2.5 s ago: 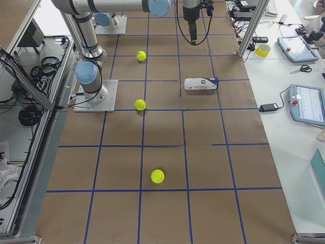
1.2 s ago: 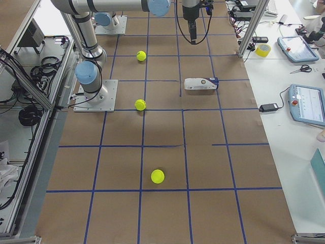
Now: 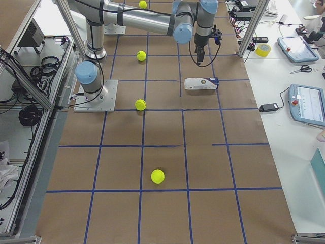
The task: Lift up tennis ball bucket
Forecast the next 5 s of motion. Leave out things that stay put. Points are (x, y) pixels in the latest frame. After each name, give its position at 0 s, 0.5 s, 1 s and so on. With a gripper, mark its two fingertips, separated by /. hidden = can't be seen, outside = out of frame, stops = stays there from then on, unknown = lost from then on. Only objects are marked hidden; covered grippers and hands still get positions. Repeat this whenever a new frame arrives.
white tennis ball can: (201, 84) (201, 84) (201, 84) (201, 84) (201, 83) (203, 80) (204, 77) (205, 74) (206, 72) (205, 64) (203, 50)
robot's right gripper: (196, 54)/(198, 65) (199, 67)/(200, 78) (200, 76)/(201, 86) (200, 80)/(201, 90) (200, 81)/(201, 90) (201, 81)/(202, 89) (202, 73)/(204, 81) (203, 72)/(205, 80) (205, 71)/(207, 79) (204, 62)/(208, 69) (200, 47)/(206, 53)

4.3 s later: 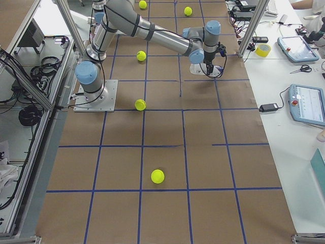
white tennis ball can: (206, 70) (204, 55) (201, 46) (196, 41) (193, 38) (193, 39) (193, 40) (192, 42) (188, 42) stops
robot's right gripper: (205, 68)/(208, 75) (202, 52)/(207, 59) (197, 41)/(204, 46) (191, 38)/(200, 41) (189, 37)/(199, 37) (188, 38)/(198, 38) (188, 41)/(198, 40) (187, 42)/(197, 41) (184, 39)/(195, 39) (190, 36)/(202, 38) (193, 39)/(207, 43)

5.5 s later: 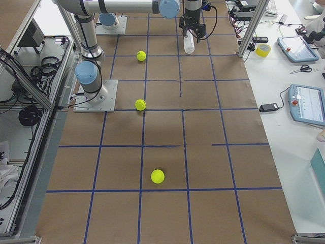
robot's left gripper: outside outside (180, 2)/(180, 5) (182, 7)/(183, 10) (184, 13)/(185, 15) (185, 19)/(186, 20) (186, 24)/(187, 24) (186, 27)/(188, 28) (187, 29)/(189, 29) stops
robot's right gripper: (186, 36)/(198, 43) (182, 34)/(186, 43) (184, 32)/(182, 42) stops

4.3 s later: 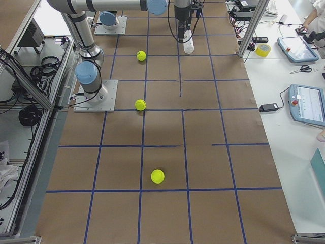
white tennis ball can: (188, 41) (188, 41) (188, 41) (191, 36) (193, 32) (195, 27) stops
robot's left gripper: (187, 30)/(189, 30) (187, 31)/(189, 31) (188, 33)/(189, 32) (190, 30)/(190, 30) (196, 21)/(196, 21) (198, 15)/(198, 15) (198, 17)/(198, 17) (197, 20)/(197, 20) (197, 19)/(196, 22) (196, 12)/(194, 19) outside/(189, 6)

